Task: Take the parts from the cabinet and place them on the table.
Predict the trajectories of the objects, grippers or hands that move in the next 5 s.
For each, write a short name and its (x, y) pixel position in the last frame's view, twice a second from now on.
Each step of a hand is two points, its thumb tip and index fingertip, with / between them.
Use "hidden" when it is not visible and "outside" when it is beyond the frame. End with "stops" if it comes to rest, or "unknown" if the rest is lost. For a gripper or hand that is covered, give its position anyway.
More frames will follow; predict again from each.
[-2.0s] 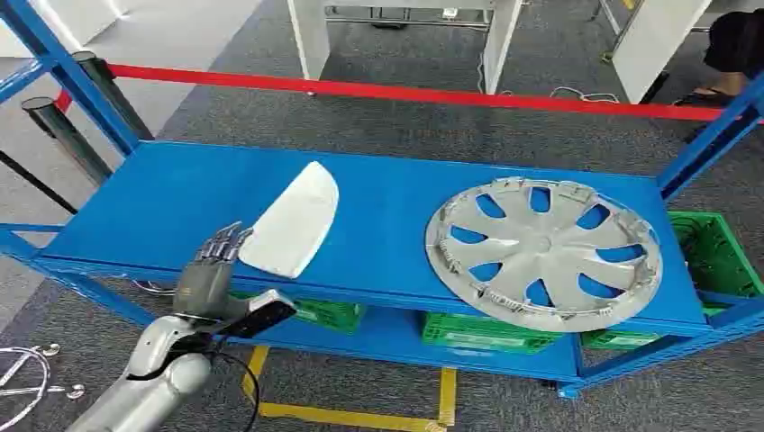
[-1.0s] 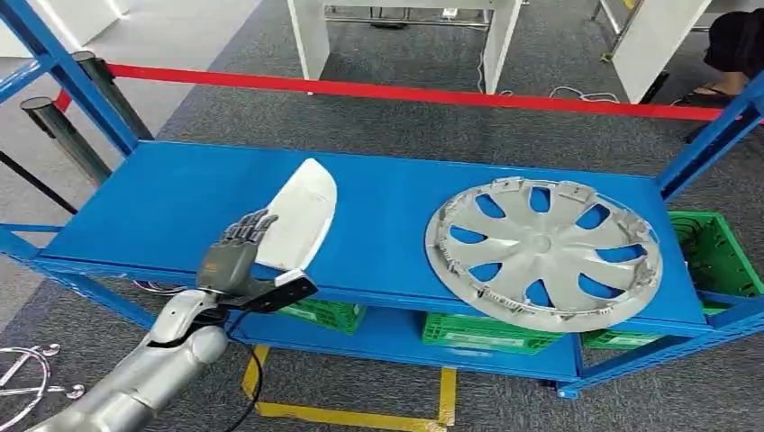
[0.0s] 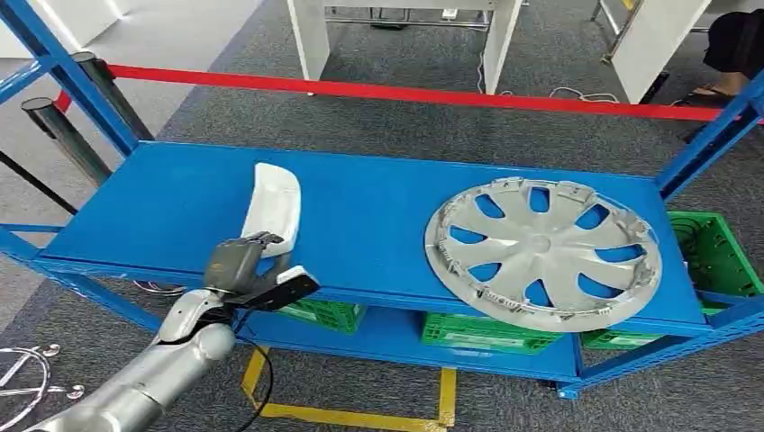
white curved plastic cover: (272, 212) (235, 217) (197, 165) (174, 147) (183, 149) (199, 160) (199, 173) (196, 177) (188, 178) stops
left robot hand: (284, 249)/(284, 240) (276, 247)/(267, 235) (257, 227)/(260, 215) (245, 221)/(251, 209) (250, 224)/(255, 212) (259, 232)/(265, 221) (254, 240)/(258, 229) (249, 242)/(251, 231) (241, 244)/(243, 233) (243, 250)/(246, 241) (240, 251)/(243, 241)

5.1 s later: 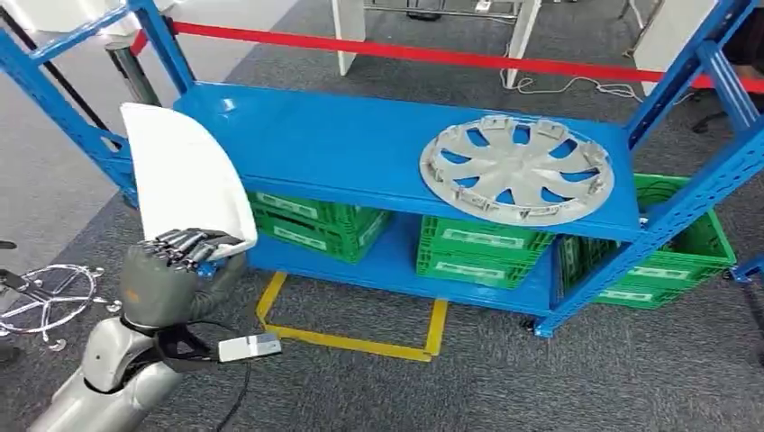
white curved plastic cover: (186, 180) (184, 184) (191, 177) (209, 164) (222, 163) (232, 162) (227, 160) (235, 162) (228, 164) (226, 168) (211, 171)
left robot hand: (239, 251)/(242, 241) (239, 253)/(240, 243) (243, 246)/(243, 235) (256, 231)/(256, 219) (265, 228)/(266, 217) (272, 227)/(273, 215) (269, 227)/(270, 214) (273, 228)/(276, 216) (266, 228)/(269, 216) (263, 230)/(264, 218) (251, 232)/(250, 218)

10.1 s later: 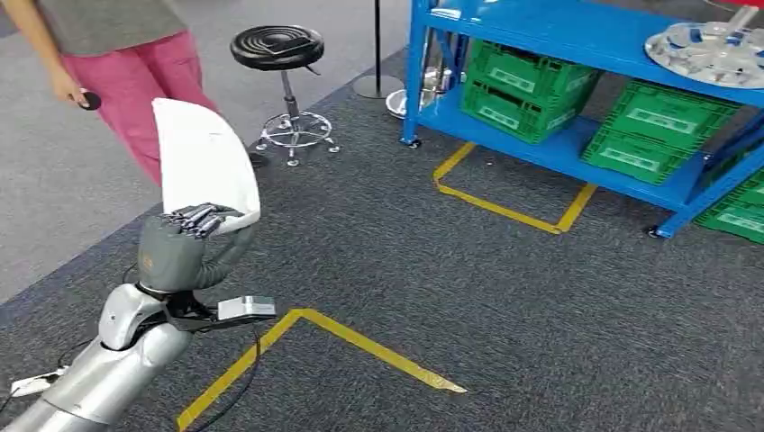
left robot hand: (245, 228)/(243, 215) (252, 228)/(251, 216) (249, 226)/(246, 213) (246, 225)/(242, 210) (245, 223)/(240, 208) (252, 224)/(247, 210) (239, 222)/(230, 206) (240, 221)/(233, 206) (242, 221)/(235, 206) (247, 223)/(240, 208) (248, 220)/(240, 203)

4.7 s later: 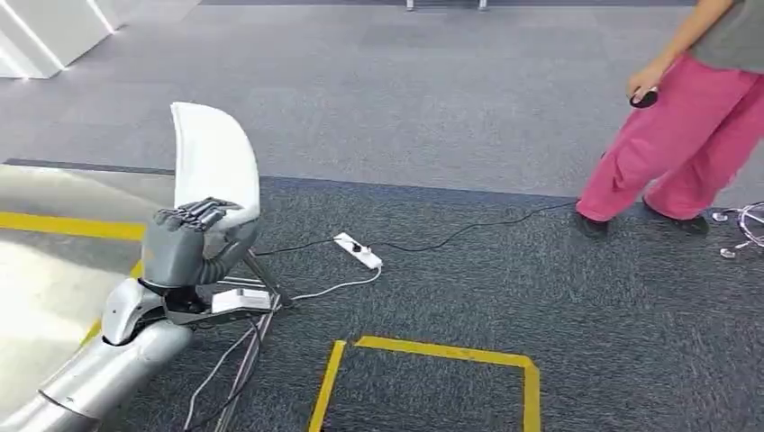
white curved plastic cover: (215, 168) (217, 167) (222, 171) (220, 171) (208, 166) (209, 167) (213, 167) (224, 168) (237, 169) (251, 169) (272, 168)
left robot hand: (248, 223)/(242, 208) (248, 218)/(239, 200) (248, 220)/(236, 199) (246, 218)/(234, 198) (235, 215)/(222, 193) (238, 217)/(225, 197) (242, 218)/(229, 197) (251, 218)/(239, 198) (264, 219)/(253, 200) (277, 221)/(267, 202) (296, 220)/(290, 201)

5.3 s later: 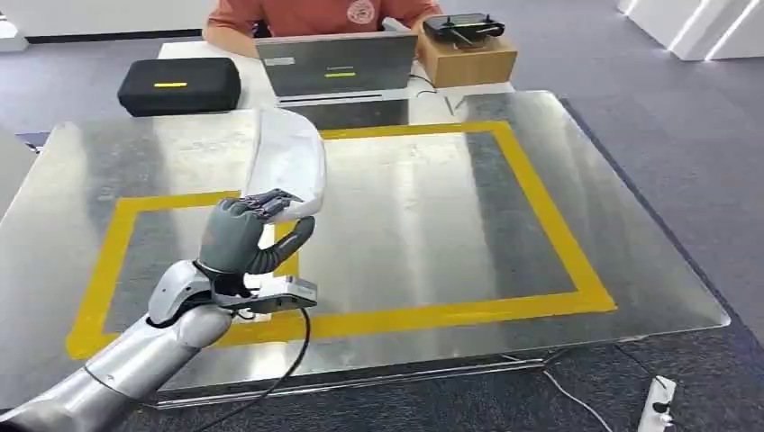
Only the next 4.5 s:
white curved plastic cover: (285, 167) (288, 166) (308, 168) (328, 185) (336, 203) (342, 227) (347, 252) (355, 261) (365, 260) (372, 261)
left robot hand: (308, 220)/(303, 200) (310, 220)/(307, 200) (329, 224)/(327, 206) (351, 240)/(352, 223) (357, 254)/(360, 234) (364, 263)/(364, 218) (371, 273)/(367, 201) (369, 275)/(364, 191) (360, 271)/(356, 184) (361, 269)/(359, 180)

